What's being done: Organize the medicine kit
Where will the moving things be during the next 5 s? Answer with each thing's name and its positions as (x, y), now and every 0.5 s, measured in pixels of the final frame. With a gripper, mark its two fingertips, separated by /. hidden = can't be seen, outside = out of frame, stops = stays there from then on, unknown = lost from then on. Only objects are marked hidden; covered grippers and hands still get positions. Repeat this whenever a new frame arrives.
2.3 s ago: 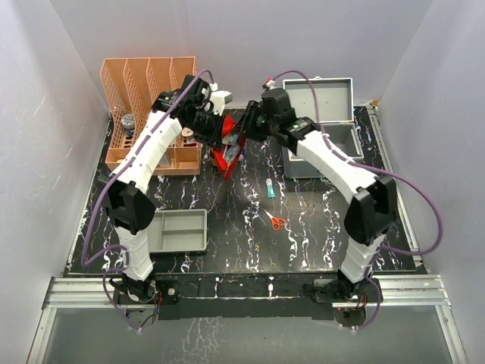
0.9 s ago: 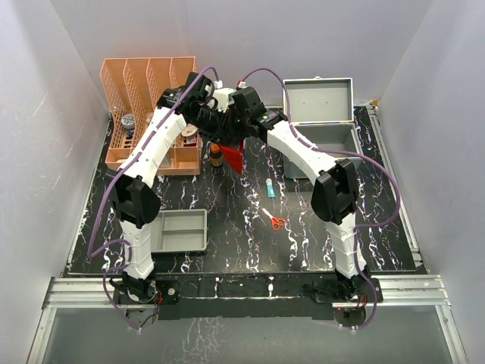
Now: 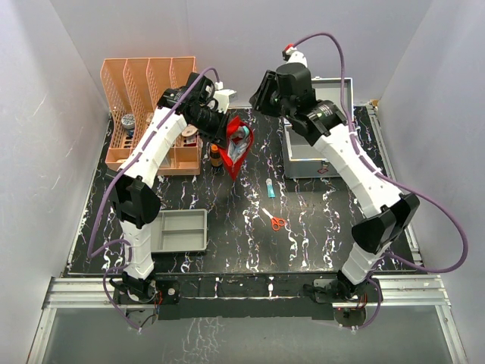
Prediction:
robot's right gripper: (251, 101)/(258, 102) (245, 129)/(248, 129) (236, 130)/(238, 131) (231, 139)/(233, 139) (246, 114)/(249, 115) (236, 137)/(241, 139) (236, 141)/(240, 146) (242, 126)/(245, 132) (235, 127)/(237, 133) (238, 134)/(241, 139) (237, 140)/(240, 145)

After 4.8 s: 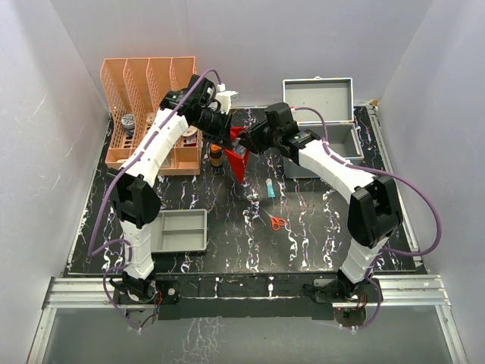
red first aid pouch: (237, 152) (237, 151) (235, 151) (237, 148) (239, 145) (237, 140) (235, 142) (234, 143) stops
small light blue tube: (271, 188) (271, 188) (271, 188) (271, 188) (271, 188) (271, 188) (271, 188) (271, 188) (267, 160) (262, 124) (253, 133)
robot's right gripper: (237, 137)/(240, 142) (238, 141)/(241, 146) (235, 140)/(237, 142) (235, 136)/(238, 140) (268, 119)/(273, 123) (281, 174)/(287, 175) (271, 189)/(276, 189) (270, 189)/(275, 188) (271, 188)/(272, 187) (263, 128)/(264, 128) (253, 135)/(254, 135)

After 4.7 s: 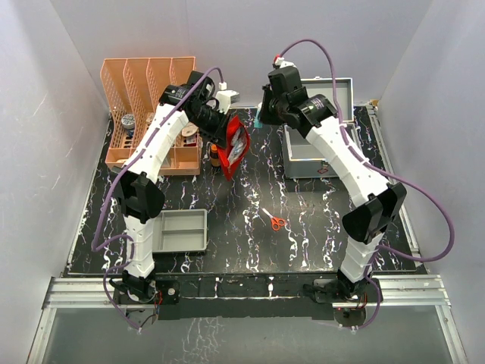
small light blue tube: (259, 117) (243, 141) (230, 150) hidden hidden (233, 148) stops
robot's right gripper: (259, 117)/(261, 117) (242, 140)/(243, 141) (228, 150)/(229, 151) (224, 148)/(226, 148) (225, 148)/(228, 149) (250, 120)/(257, 122) (273, 185)/(284, 181) (284, 210)/(291, 205) (270, 219)/(277, 215) (271, 225)/(277, 220) (275, 227)/(280, 223)

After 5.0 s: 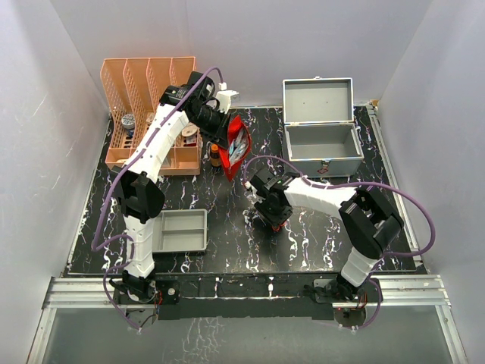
orange-handled scissors: (276, 221) (276, 220) (275, 219) (275, 218) (274, 218) (274, 218) (277, 204) (272, 168) (252, 151) (240, 146) (236, 144)
robot's right gripper: (276, 227)/(280, 223) (277, 225)/(281, 222) (275, 222)/(279, 218) (275, 221)/(279, 217) (274, 221)/(278, 218) (275, 220)/(276, 219) (275, 207)/(276, 206) (277, 174)/(278, 173) (250, 158)/(251, 158) (236, 147)/(237, 147) (233, 144)/(234, 145)

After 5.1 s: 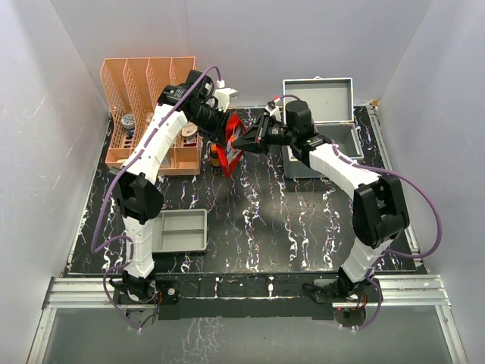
robot's right gripper: (232, 144)/(233, 145) (237, 141)/(237, 142) (237, 138)/(237, 139) (234, 137)/(234, 138) (229, 140)/(230, 141) (230, 144)/(231, 147) (234, 142)/(234, 144) (235, 144)/(236, 145) (223, 157)/(224, 158) (231, 156)/(233, 157) (256, 141)/(263, 142)

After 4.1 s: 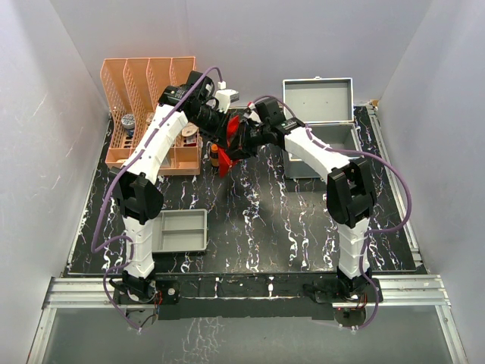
red first aid pouch: (230, 146) (229, 150) (229, 153) (229, 157) (228, 161) (228, 163) (232, 156) (235, 150) (238, 143) (242, 136) (245, 129)
robot's left gripper: (227, 147)/(228, 147) (227, 148)/(228, 148) (233, 153)/(234, 154) (225, 160)/(225, 161) (223, 160)/(224, 160) (222, 163)/(222, 164) (219, 161)/(219, 162) (219, 161)/(219, 162) (219, 162)/(219, 163) (217, 161)/(217, 161) (223, 149)/(223, 167)
robot's right gripper: (223, 157)/(224, 158) (237, 149)/(239, 151) (259, 141)/(268, 140) (264, 151)/(272, 144) (238, 151)/(239, 149) (261, 154)/(276, 134) (268, 166)/(275, 143) (252, 178)/(253, 155) (240, 182)/(241, 160) (232, 173)/(232, 170) (242, 165)/(242, 162)

